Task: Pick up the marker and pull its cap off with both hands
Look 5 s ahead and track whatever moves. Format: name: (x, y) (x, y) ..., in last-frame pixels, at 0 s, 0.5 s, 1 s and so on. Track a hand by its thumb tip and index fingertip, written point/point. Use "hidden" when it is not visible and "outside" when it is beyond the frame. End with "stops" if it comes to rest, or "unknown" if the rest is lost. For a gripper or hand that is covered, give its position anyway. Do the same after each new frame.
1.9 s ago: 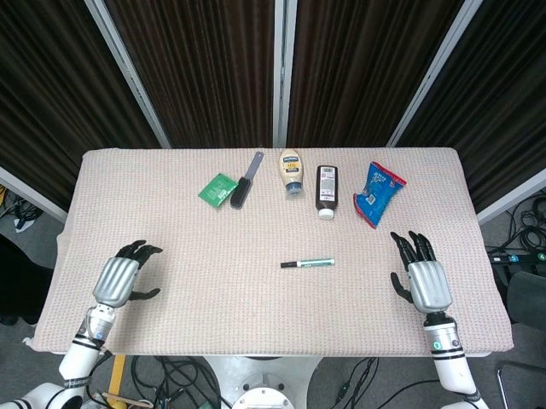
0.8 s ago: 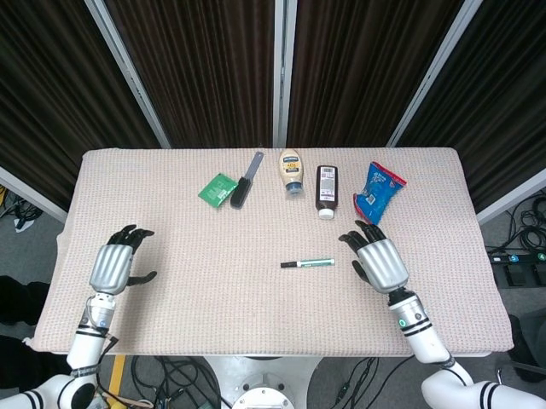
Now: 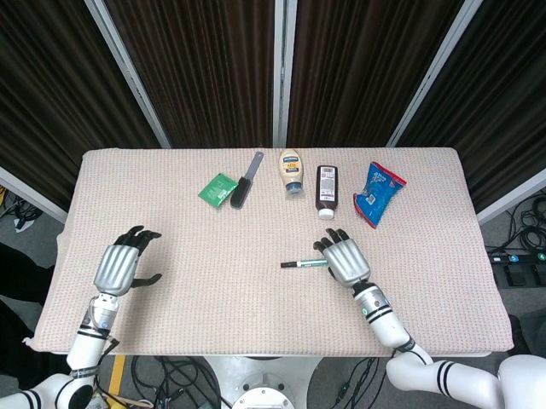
green and white marker: (311, 263) (311, 263) (311, 263) (311, 266) (315, 256) (311, 239) (289, 223) (269, 217) (261, 217) stops
black marker cap: (288, 265) (288, 265) (288, 265) (290, 272) (294, 264) (288, 246) (265, 230) (245, 224) (237, 224) stops
left robot hand: (161, 275)/(161, 235) (161, 276)/(161, 236) (163, 277)/(163, 237) (163, 278)/(164, 238) (164, 276)/(165, 237) (175, 269)/(176, 230) (204, 256)/(206, 217) (231, 247)/(230, 214) (238, 243)/(238, 210) (234, 237)/(234, 213) (237, 235)/(236, 215)
right robot hand: (329, 267)/(314, 247) (325, 267)/(313, 252) (324, 267)/(313, 255) (323, 266)/(314, 258) (327, 257)/(320, 248) (323, 240)/(318, 232) (303, 225)/(297, 216) (283, 219)/(276, 210) (275, 219)/(268, 210) (276, 220)/(270, 210) (272, 221)/(265, 211)

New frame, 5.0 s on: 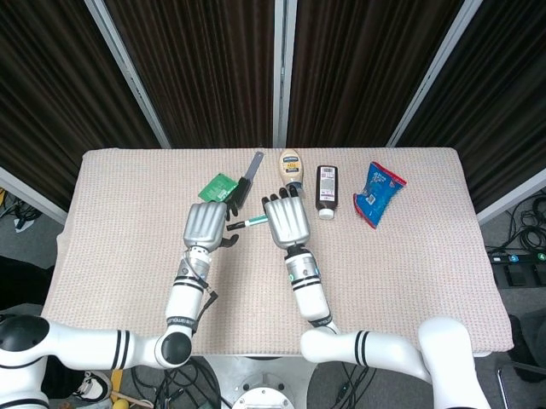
green and white marker: (259, 220) (256, 222) (254, 222) (255, 223) (255, 224) (256, 223) hidden hidden (285, 231) (283, 241) (285, 249)
black marker cap: (235, 226) (232, 228) (231, 228) (231, 230) (231, 231) (232, 232) (222, 225) (204, 225) (185, 233) (188, 241) (193, 246)
left robot hand: (237, 235)/(236, 215) (238, 235)/(236, 217) (238, 237)/(236, 220) (237, 236)/(236, 223) (237, 234)/(235, 226) (238, 234)/(235, 227) (233, 232)/(229, 227) (215, 231)/(212, 229) (197, 237)/(194, 234) (204, 245)/(201, 243) (210, 249)/(206, 248)
right robot hand: (272, 221)/(265, 211) (269, 223)/(261, 213) (268, 223)/(260, 214) (268, 224)/(260, 215) (268, 224)/(260, 215) (269, 224)/(262, 216) (274, 225)/(269, 219) (286, 229)/(283, 223) (285, 236)/(284, 229) (292, 245)/(294, 237) (298, 252)/(300, 245)

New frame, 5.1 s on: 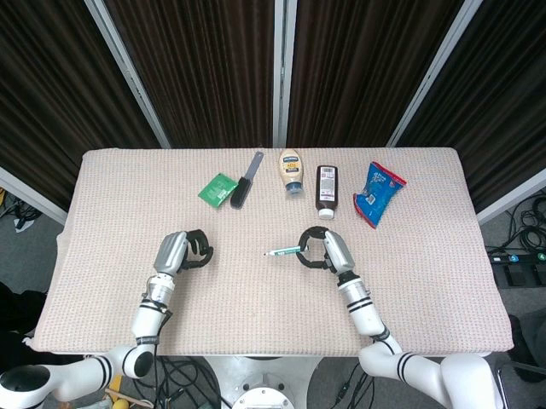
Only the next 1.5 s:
green and white marker: (286, 251) (291, 266) stops
black marker cap: (195, 247) (217, 256) stops
left robot hand: (211, 250)/(207, 249) (214, 264)/(210, 243) (187, 248)/(180, 221) (133, 267)/(125, 232)
right robot hand: (299, 253)/(301, 247) (297, 267)/(293, 236) (321, 259)/(322, 214) (386, 269)/(396, 222)

